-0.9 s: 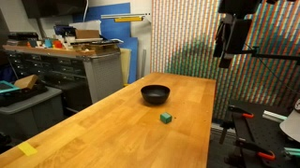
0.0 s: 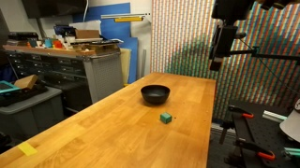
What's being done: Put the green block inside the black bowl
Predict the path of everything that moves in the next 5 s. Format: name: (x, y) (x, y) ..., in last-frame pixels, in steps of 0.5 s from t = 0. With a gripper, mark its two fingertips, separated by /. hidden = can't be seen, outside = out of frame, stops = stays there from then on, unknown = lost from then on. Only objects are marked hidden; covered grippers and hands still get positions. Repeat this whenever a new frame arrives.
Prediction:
green block: (166, 118) (166, 118) (166, 118) (166, 118) (166, 118) (166, 118) (166, 118) (165, 116) (164, 108) (163, 87) (162, 77)
gripper: (211, 59)/(213, 69) (196, 69)/(188, 79) (182, 83)/(170, 92) (172, 98)/(159, 107) (169, 110)/(156, 119) (170, 112)/(157, 121) (171, 117)/(161, 124) (170, 119)/(164, 123) (167, 110)/(161, 113) (167, 88)/(161, 91) (167, 78)/(161, 80)

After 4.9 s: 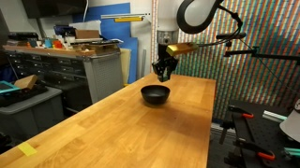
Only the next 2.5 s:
green block: (164, 77) (159, 79) (157, 86) (155, 93) (153, 95) (152, 96)
gripper: (167, 79)/(161, 81) (163, 80)/(157, 82) (158, 88)/(152, 90) (158, 94)/(153, 97) (159, 90)/(147, 94) (167, 77)/(155, 81)

